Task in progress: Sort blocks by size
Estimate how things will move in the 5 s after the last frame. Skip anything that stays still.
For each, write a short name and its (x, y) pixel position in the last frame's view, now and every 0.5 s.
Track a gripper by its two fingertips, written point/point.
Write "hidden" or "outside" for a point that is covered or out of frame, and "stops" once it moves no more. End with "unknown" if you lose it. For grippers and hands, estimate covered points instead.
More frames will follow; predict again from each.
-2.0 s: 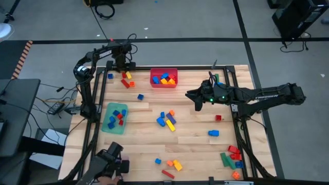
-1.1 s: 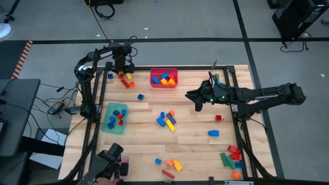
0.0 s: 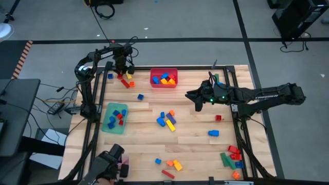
robot's left gripper: (120, 76)/(122, 76) (121, 74)/(121, 74) (119, 73)/(122, 74) (117, 74)/(123, 76) (116, 78)/(123, 79) (118, 78)/(121, 79) (116, 74)/(120, 75) (115, 81)/(120, 82) (113, 108)/(118, 108) stops

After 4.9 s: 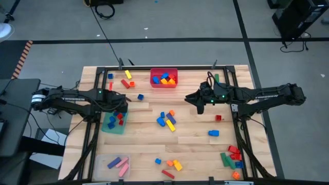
blue studded block: (161, 122) (161, 122) (161, 122) (161, 122) hidden hidden hidden (159, 122) (157, 97) hidden hidden
robot's left gripper: (112, 110)/(119, 110) (125, 95)/(131, 99) (153, 93)/(154, 101) (162, 102)/(161, 110) (164, 119)/(160, 125) (165, 121)/(161, 126) (163, 121)/(158, 125) (161, 122)/(158, 125) (159, 95)/(159, 100) (155, 73)/(157, 75) (157, 76)/(159, 79)
robot's right gripper: (184, 99)/(185, 97) (184, 97)/(186, 94) (184, 97)/(186, 94) (184, 97)/(186, 94) (184, 97)/(186, 94) (184, 96)/(186, 94) (184, 97)/(185, 95) (184, 97)/(185, 95) (184, 98)/(186, 96) (184, 97)/(186, 94) (185, 93)/(187, 91)

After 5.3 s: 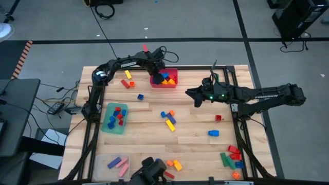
long green block: (225, 159) (225, 159) (225, 159) (225, 159) (225, 159) hidden hidden hidden (215, 154) (209, 152) hidden
robot's left gripper: (157, 74)/(160, 80) (160, 66)/(163, 73) (152, 71)/(156, 78) (145, 94)/(149, 101) (147, 101)/(150, 109) (148, 104)/(151, 113) (150, 105)/(153, 114) (153, 104)/(155, 113) stops
robot's right gripper: (185, 92)/(187, 90) (186, 90)/(188, 88) (185, 92)/(188, 87) (199, 108)/(202, 102) (214, 132)/(218, 127) (224, 157)/(230, 153) (232, 169)/(237, 165) (229, 168)/(234, 164) (220, 161)/(225, 157) (209, 156)/(213, 152) (213, 163)/(217, 159)

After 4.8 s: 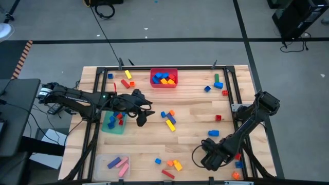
long green block: hidden hidden hidden hidden (196, 145) (186, 126) (177, 110) (174, 105) (174, 105) (174, 105) (168, 103)
robot's left gripper: (153, 104)/(155, 112) (153, 103)/(155, 113) (153, 103)/(155, 113) (153, 104)/(155, 113) (153, 104)/(155, 113) (157, 101)/(159, 110) (161, 97)/(162, 107) (170, 98)/(171, 108) (179, 102)/(179, 110) stops
robot's right gripper: (210, 159)/(214, 155) (212, 165)/(217, 161) (211, 162)/(216, 159) (210, 160)/(213, 157) (198, 153)/(200, 151) (187, 126)/(190, 123) (175, 112)/(176, 108) (173, 111)/(174, 107) (173, 111)/(174, 107) (173, 112)/(174, 107) (173, 112)/(174, 104)

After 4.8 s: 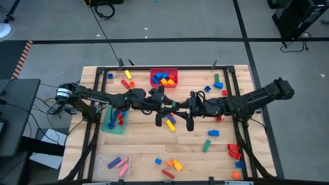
long green block: (174, 105) (160, 98) hidden hidden hidden hidden hidden hidden (118, 166) stops
robot's left gripper: (179, 104)/(179, 109) (168, 97)/(168, 102) (130, 117)/(133, 120) (114, 147)/(118, 149) (112, 159)/(115, 161) (114, 163)/(117, 166) (115, 162)/(118, 168) (116, 147)/(120, 152) (135, 117)/(138, 124) (154, 116)/(154, 121) (142, 112)/(142, 117)
robot's right gripper: (173, 112)/(174, 106) (175, 115)/(178, 108) (177, 118)/(180, 112) (177, 118)/(180, 112) (177, 119)/(180, 113) (177, 117)/(179, 111) (177, 116)/(179, 110) (178, 116)/(180, 111) (202, 123)/(208, 119) (214, 141)/(221, 140) (205, 148)/(213, 148)

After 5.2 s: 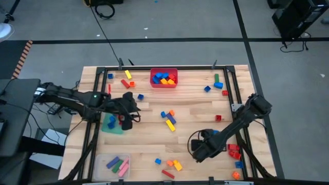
long green block: hidden hidden (196, 123) (189, 116) (184, 111) stops
robot's left gripper: (140, 111)/(140, 116) (140, 110)/(141, 116) (153, 109)/(153, 114) (171, 111)/(172, 117) (181, 108)/(181, 117) (189, 109)/(189, 118) (188, 110)/(188, 116) (188, 108)/(188, 115) stops
robot's right gripper: (203, 147)/(211, 147) (203, 147)/(207, 147) (195, 127)/(198, 125) (187, 112)/(189, 109) (184, 116)/(185, 112) (183, 117)/(184, 113) stops

